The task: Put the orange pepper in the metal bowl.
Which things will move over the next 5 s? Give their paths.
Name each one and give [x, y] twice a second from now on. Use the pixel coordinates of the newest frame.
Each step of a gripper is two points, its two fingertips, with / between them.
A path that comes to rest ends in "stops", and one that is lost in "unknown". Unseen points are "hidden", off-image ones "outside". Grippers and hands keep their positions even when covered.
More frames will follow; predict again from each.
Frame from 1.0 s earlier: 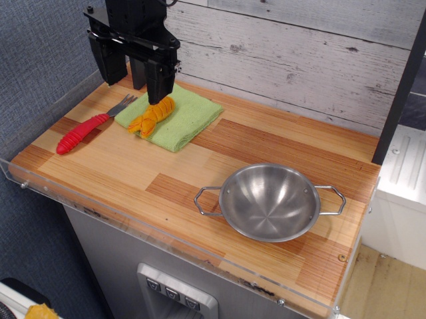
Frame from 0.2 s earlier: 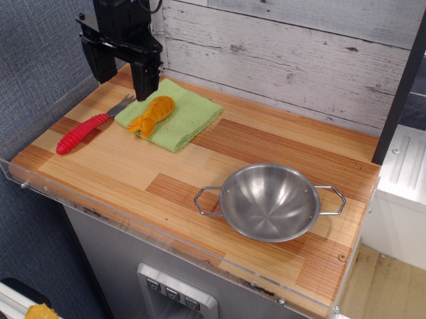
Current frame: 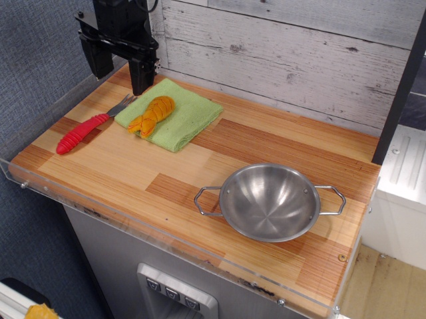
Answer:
orange plush toy: [152, 116] [152, 116] [152, 116] [151, 116] [149, 118] [142, 78] [198, 121] [243, 171] [250, 175] [259, 212] [259, 212]
green folded cloth: [170, 115] [170, 115] [170, 115] [169, 115] [168, 116] [162, 121] stops
black robot gripper: [102, 77]/[139, 94] [112, 98]/[148, 114] [130, 106]/[166, 121] [140, 110]/[161, 120] [144, 112]/[158, 120] [134, 72]/[152, 81] [193, 114]/[210, 124] [235, 162]/[256, 175] [238, 166]/[268, 183] [183, 133]/[236, 154] [106, 70]/[158, 83]

